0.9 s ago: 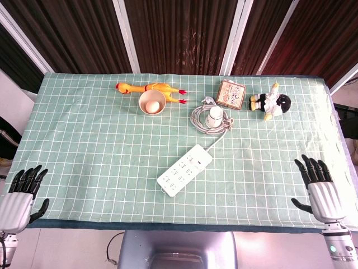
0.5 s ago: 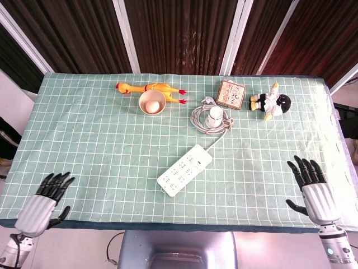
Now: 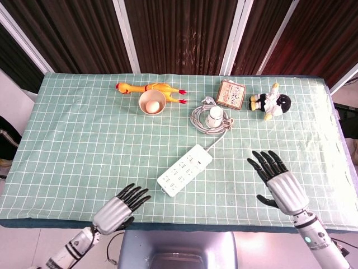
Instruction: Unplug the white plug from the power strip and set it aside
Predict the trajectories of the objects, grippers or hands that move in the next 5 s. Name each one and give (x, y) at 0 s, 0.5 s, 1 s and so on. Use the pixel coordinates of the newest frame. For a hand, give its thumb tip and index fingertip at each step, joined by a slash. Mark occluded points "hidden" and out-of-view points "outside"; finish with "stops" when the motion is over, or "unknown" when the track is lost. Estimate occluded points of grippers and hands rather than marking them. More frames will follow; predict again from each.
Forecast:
left robot hand: (133, 218)/(150, 197) (153, 213)/(170, 194) (160, 208)/(177, 190) (159, 207)/(176, 190) (159, 208)/(176, 191) (160, 208)/(177, 193) stops
right robot hand: (257, 196)/(248, 159) (239, 192)/(221, 159) (225, 188)/(203, 159) (216, 183)/(195, 157) (211, 179)/(192, 156) (207, 177)/(190, 157) (204, 175)/(188, 158) (203, 173)/(188, 159) (202, 172)/(189, 159) (201, 171)/(190, 158) (202, 170)/(191, 157)

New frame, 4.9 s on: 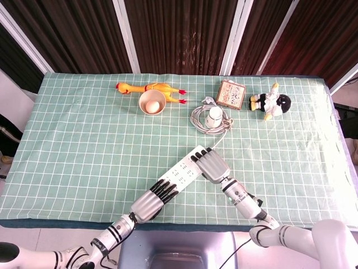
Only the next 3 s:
left robot hand: (162, 208)/(178, 192) (163, 210)/(180, 194) (164, 210)/(181, 195) (160, 201)/(176, 184) (153, 193)/(169, 173) (145, 189)/(159, 168) (117, 187)/(127, 163)
right robot hand: (202, 170)/(191, 157) (202, 170)/(192, 156) (204, 172)/(194, 159) (222, 171)/(213, 159) (236, 172)/(230, 161) (241, 180)/(229, 161) (274, 185)/(268, 152)

